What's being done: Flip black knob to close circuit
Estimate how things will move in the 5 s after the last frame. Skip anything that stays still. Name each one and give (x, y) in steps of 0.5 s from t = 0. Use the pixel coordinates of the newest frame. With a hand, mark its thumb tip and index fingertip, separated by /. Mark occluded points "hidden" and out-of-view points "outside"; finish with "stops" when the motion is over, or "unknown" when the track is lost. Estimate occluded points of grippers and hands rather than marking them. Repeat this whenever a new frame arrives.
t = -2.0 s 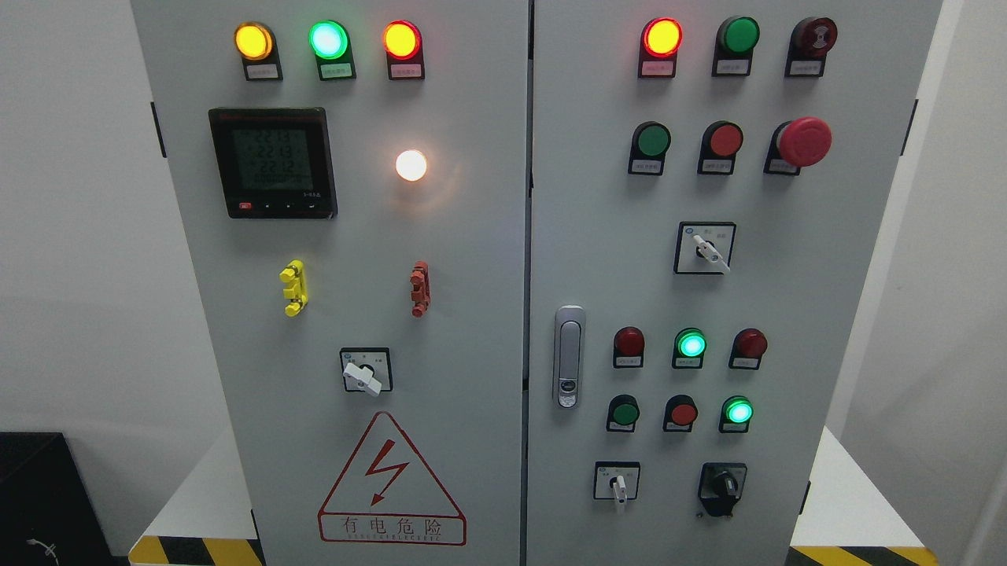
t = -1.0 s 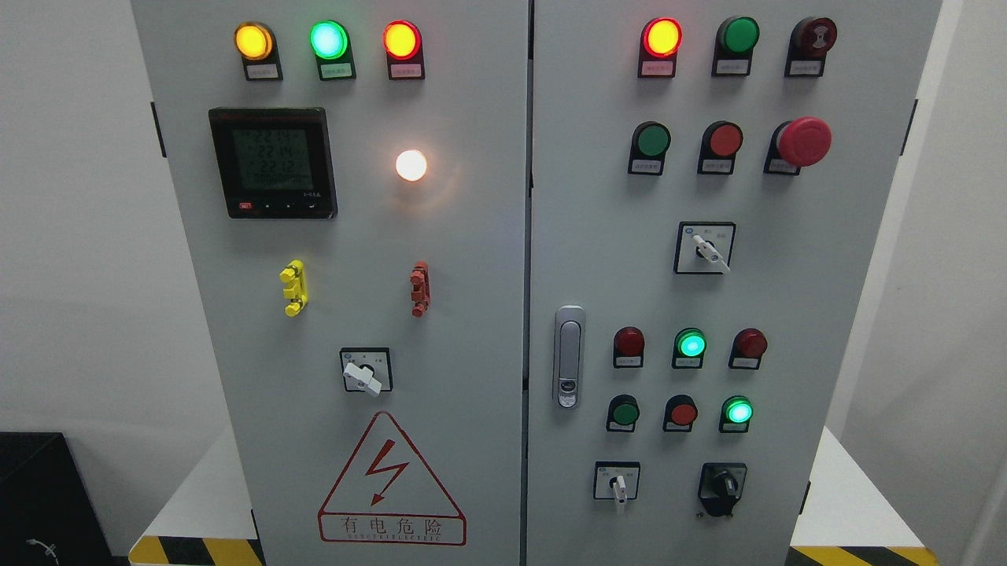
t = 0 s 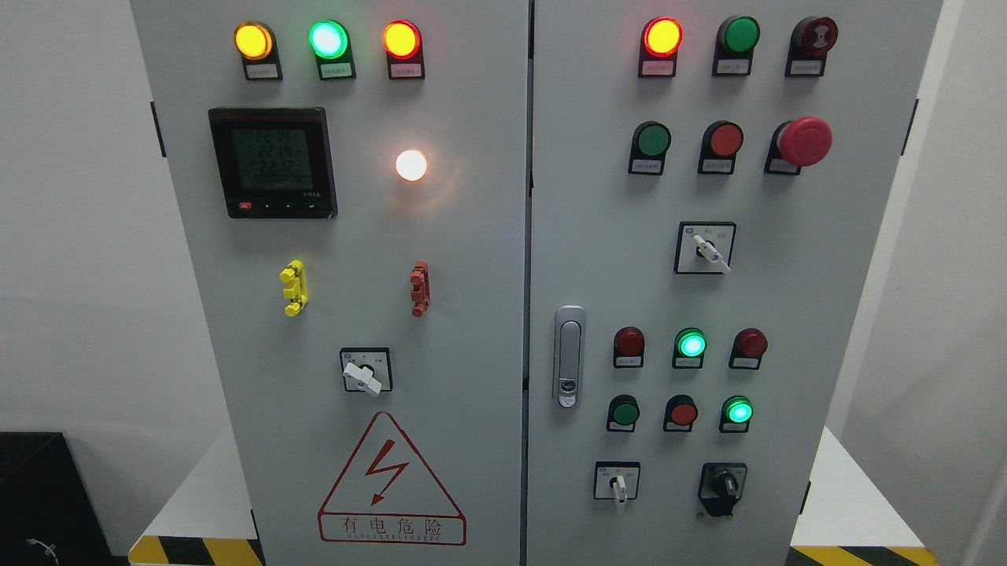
robot hand: outside outside outside outside outside outside outside outside (705, 542)/(760, 557) (702, 520)/(757, 542) (703, 510)/(758, 534)

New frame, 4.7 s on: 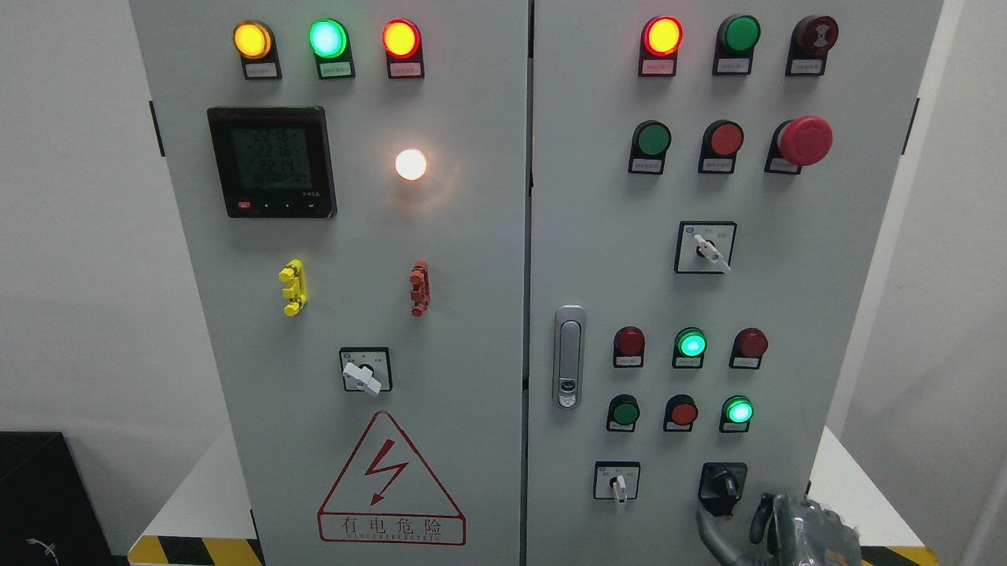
robot hand: (700, 511)/(755, 536) (704, 509)/(759, 533) (707, 508)/(762, 529) (710, 506)/(766, 526) (711, 502)/(771, 523) (714, 499)/(775, 521) (719, 501)/(778, 522) (728, 508)/(784, 522) stops

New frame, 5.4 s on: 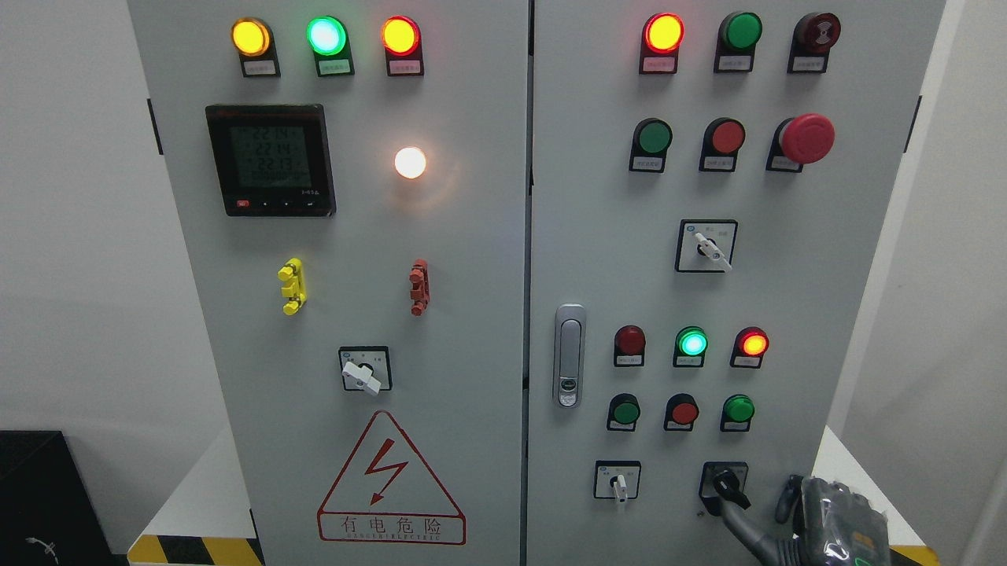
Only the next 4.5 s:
robot hand: (725, 503)/(779, 517) (713, 498)/(771, 520) (700, 508)/(755, 530) (699, 519)/(749, 536) (705, 541)/(743, 535) (730, 542)/(754, 513) (746, 530)/(777, 532) (738, 532)/(784, 563) (732, 541)/(779, 564) (728, 542)/(776, 564)

